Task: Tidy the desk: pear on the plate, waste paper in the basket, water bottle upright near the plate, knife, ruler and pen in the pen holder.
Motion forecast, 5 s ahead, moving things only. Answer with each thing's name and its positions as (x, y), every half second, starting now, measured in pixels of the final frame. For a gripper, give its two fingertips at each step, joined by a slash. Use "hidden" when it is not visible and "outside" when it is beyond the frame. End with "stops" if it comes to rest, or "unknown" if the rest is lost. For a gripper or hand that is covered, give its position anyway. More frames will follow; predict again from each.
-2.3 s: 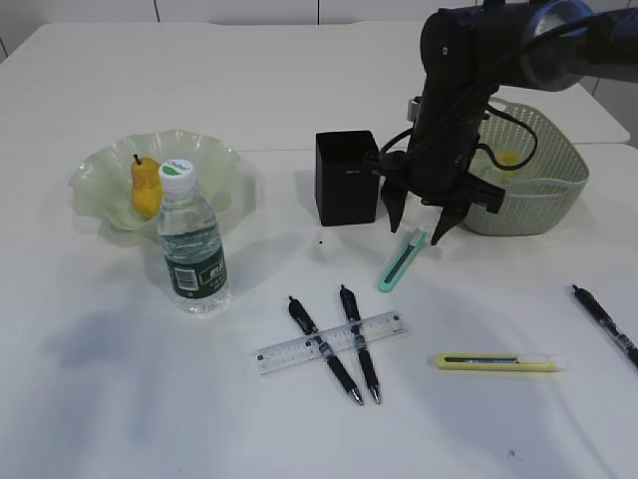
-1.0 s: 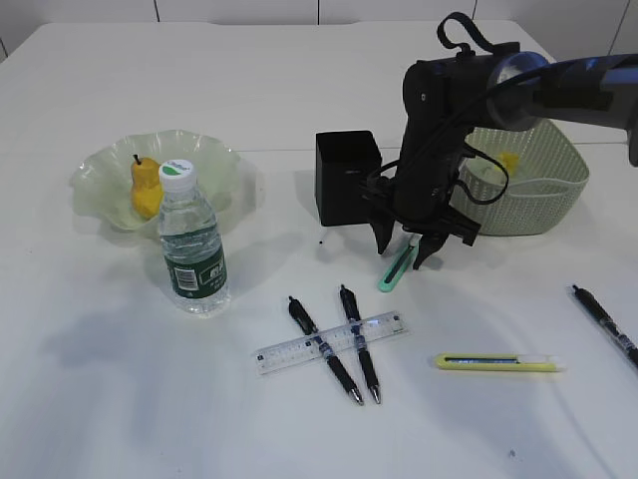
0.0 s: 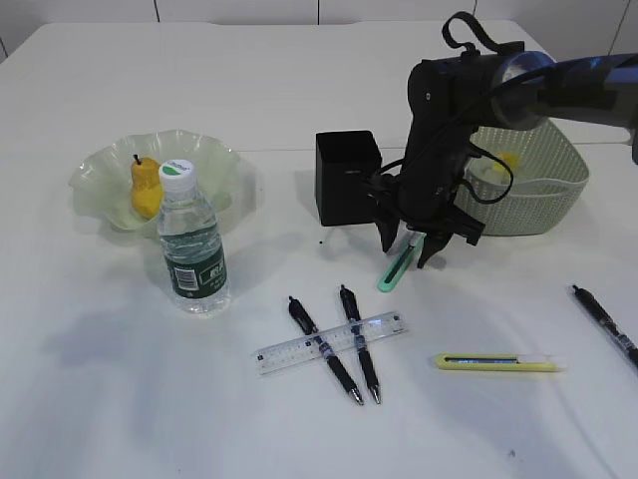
green utility knife: (403, 259) (403, 259) (402, 260) (403, 256) (404, 225) (423, 195) (464, 210) (449, 178) (361, 85) (332, 61) (335, 96)
robot's right gripper: (391, 246)/(421, 260) (394, 245)/(425, 258) (395, 249)/(425, 262) (405, 253)/(415, 258) (397, 215)/(408, 216) (389, 156)/(400, 155) (456, 201)/(468, 199) (439, 148)/(451, 146) (356, 84)/(366, 81) (332, 56)/(341, 53) (337, 93)/(345, 90)

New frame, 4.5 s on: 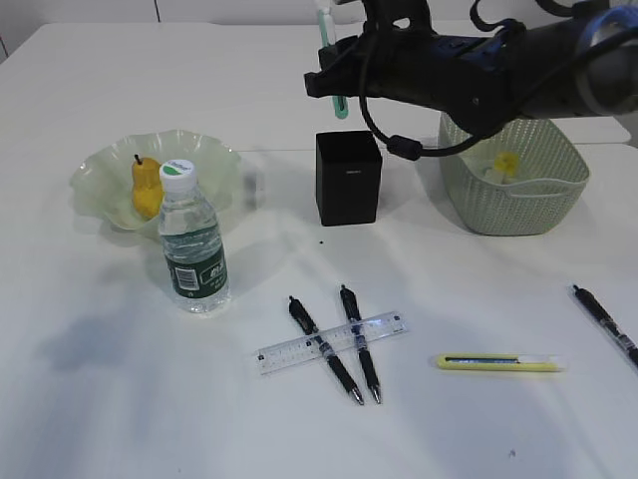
green utility knife: (332, 60) (335, 95) (338, 129) (340, 163) (340, 167) stops
robot's right gripper: (331, 56)/(341, 53) (337, 91)/(346, 89) (340, 111)/(349, 108) (341, 115)/(360, 108) (358, 85)/(379, 79) (434, 25)/(462, 18) (450, 162)/(477, 156) (502, 259)/(531, 251) (507, 334)/(541, 335) (514, 310)/(546, 336) (533, 335)/(557, 367)

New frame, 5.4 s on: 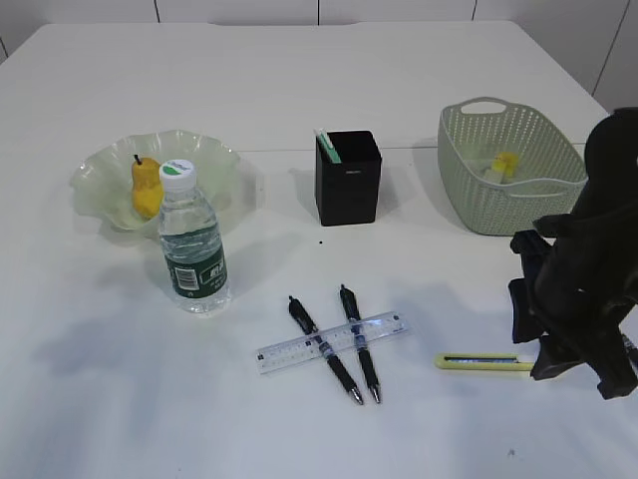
yellow utility knife: (500, 362) (500, 362) (500, 362) (500, 362) (500, 364) (500, 367) (503, 355) (525, 321) (525, 253) (504, 158) (460, 95)
robot's right gripper: (523, 342)/(542, 374) (549, 332)/(566, 362) (535, 343)/(550, 373) (527, 350)/(540, 379) (525, 356)/(538, 385) (527, 363)/(534, 378) (527, 351)/(534, 364) (546, 298)/(559, 308) (530, 221)/(544, 226) (491, 116)/(503, 116) (439, 52)/(452, 51)

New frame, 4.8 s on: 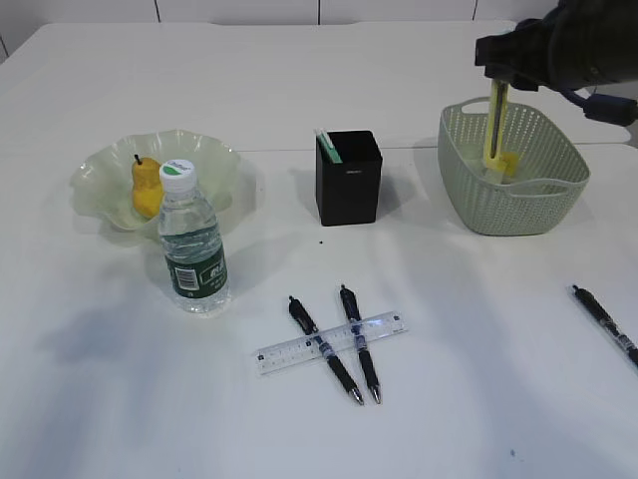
yellow utility knife: (496, 111) (421, 79) (373, 81) (356, 113) (350, 140) (346, 159) (345, 165) stops
robot's right gripper: (491, 68)/(503, 68) (397, 36)/(409, 34) (371, 48)/(381, 47) (348, 88)/(358, 87) (344, 107)/(355, 105) (338, 115)/(356, 112) (337, 82)/(356, 80) (367, 90)/(387, 84) (430, 98)/(452, 89) (408, 206)/(424, 185) (413, 209)/(427, 188)

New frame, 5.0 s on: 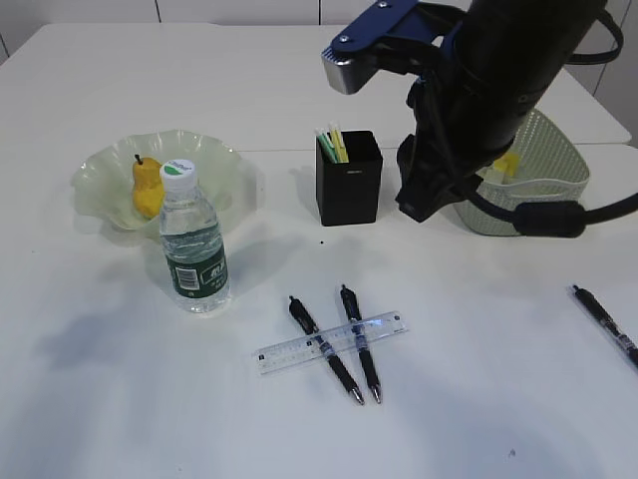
robot's right gripper: (413, 209)/(427, 188) (366, 233)/(367, 206) (333, 265)/(329, 239) (269, 284)/(262, 255) (272, 324)/(263, 290) (284, 350)/(275, 314) (289, 356)/(281, 319) (289, 374)/(281, 337) (294, 375)/(286, 338) (295, 377)/(287, 340) (294, 371)/(288, 346)

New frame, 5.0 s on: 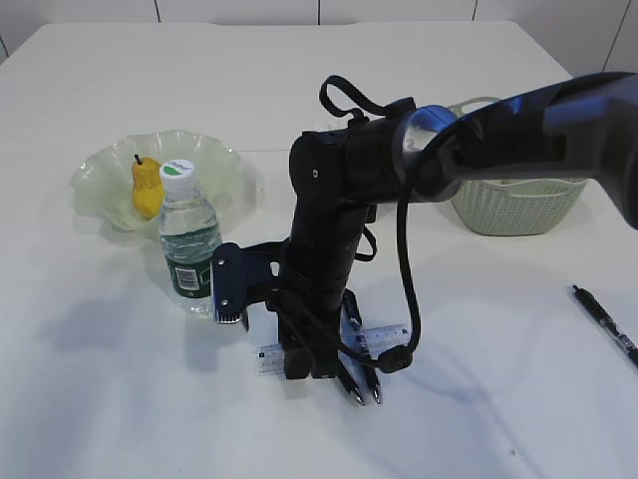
clear plastic ruler: (333, 349) (341, 274) (386, 154) (368, 86) (342, 68) (336, 84) (338, 115) (339, 146) (340, 158) stops
robot's right gripper: (294, 371)/(288, 346) (281, 323)/(277, 297) (344, 146)/(350, 122) (334, 40)/(352, 24) (318, 40)/(338, 32) (316, 52)/(334, 44) (309, 94)/(326, 87) (300, 91)/(325, 83) (298, 60)/(325, 55) (370, 57)/(402, 51) (489, 94)/(529, 81)

